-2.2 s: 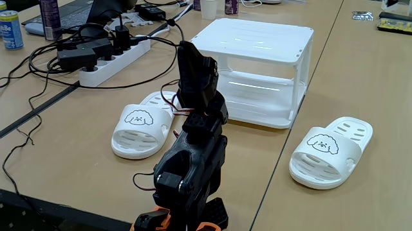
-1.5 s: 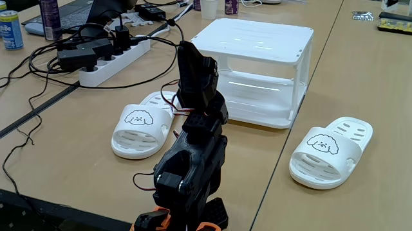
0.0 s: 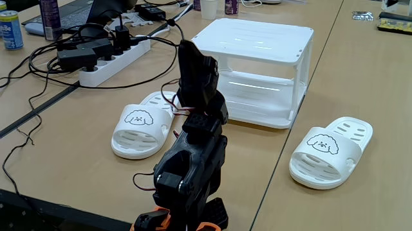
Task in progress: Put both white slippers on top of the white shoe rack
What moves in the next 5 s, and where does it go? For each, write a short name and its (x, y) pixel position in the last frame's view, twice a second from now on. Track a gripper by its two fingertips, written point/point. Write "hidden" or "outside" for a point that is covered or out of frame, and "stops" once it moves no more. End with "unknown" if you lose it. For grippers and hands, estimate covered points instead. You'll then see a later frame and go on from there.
gripper: (186, 39)/(186, 38) outside outside outside outside (168, 78)/(168, 78) (140, 93)/(140, 94) (135, 123)/(135, 129) (122, 125)/(122, 126) (125, 139)/(125, 140) (139, 143)/(139, 144)

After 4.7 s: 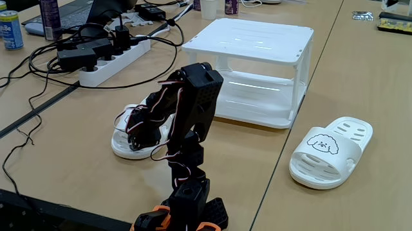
white slipper with dog print: (144, 125) (146, 124) (153, 122) stops
gripper: (131, 145)/(131, 145) (146, 145)/(146, 145) (167, 141)/(167, 142) (170, 142)/(170, 143) (163, 135)/(163, 135) (161, 130)/(161, 137) (160, 123)/(160, 133) (160, 123)/(160, 136) (160, 118)/(159, 131) (161, 113)/(160, 126) (154, 114)/(153, 127)

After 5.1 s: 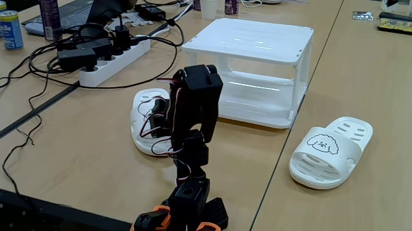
white slipper with dog print: (156, 123) (156, 122) (156, 119) (149, 106) (126, 73) (123, 38) (137, 13) (172, 7) (199, 13) (219, 18) (220, 12)
gripper: (154, 115)/(153, 128) (163, 113)/(161, 125) (162, 113)/(161, 118) (148, 94)/(147, 96) (127, 68)/(127, 69) (128, 34)/(127, 36) outside/(144, 2) outside (204, 2)/(204, 3) (220, 9)/(219, 10) (217, 3)/(217, 4)

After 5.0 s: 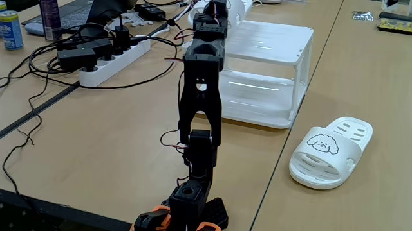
white slipper with dog print: (220, 12) (210, 13) (214, 13) (214, 13) (222, 19) (221, 24) (218, 27) stops
gripper: (217, 3)/(217, 4) (210, 3)/(209, 4) (213, 4)/(213, 6) (214, 5)/(214, 6) (220, 5)/(219, 8) (211, 4)/(209, 13) (210, 20)/(208, 29) (210, 21)/(208, 30) (207, 10)/(205, 19) (165, 11)/(164, 12) (152, 32)/(152, 33)

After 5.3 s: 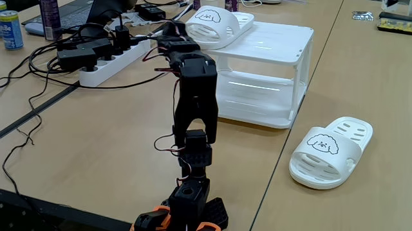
gripper: (171, 31)/(171, 32) (183, 30)/(182, 31) (186, 30)/(186, 31) (182, 30)/(182, 31) outside (327, 75)/(326, 76) (337, 125)/(332, 131) (338, 154)/(331, 160) (337, 172)/(331, 177) (324, 164)/(318, 169) (318, 153)/(312, 158)

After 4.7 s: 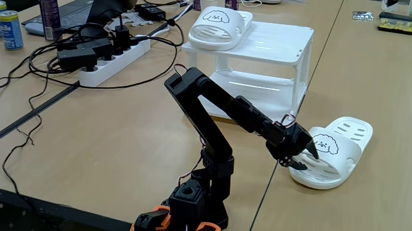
white slipper with dog print: (331, 153) (332, 151) (332, 147) (332, 144) (328, 141) (324, 142) (322, 145) (322, 145) (324, 143) (326, 142) (326, 125)
gripper: (319, 159)/(312, 164) (322, 145)/(315, 151) (319, 142)/(313, 148) (321, 126)/(315, 133) (308, 127)/(304, 134) (304, 130)/(300, 137) (299, 133)/(295, 140) (298, 140)/(294, 147) (304, 135)/(300, 142) (314, 135)/(310, 141) (315, 114)/(314, 115)

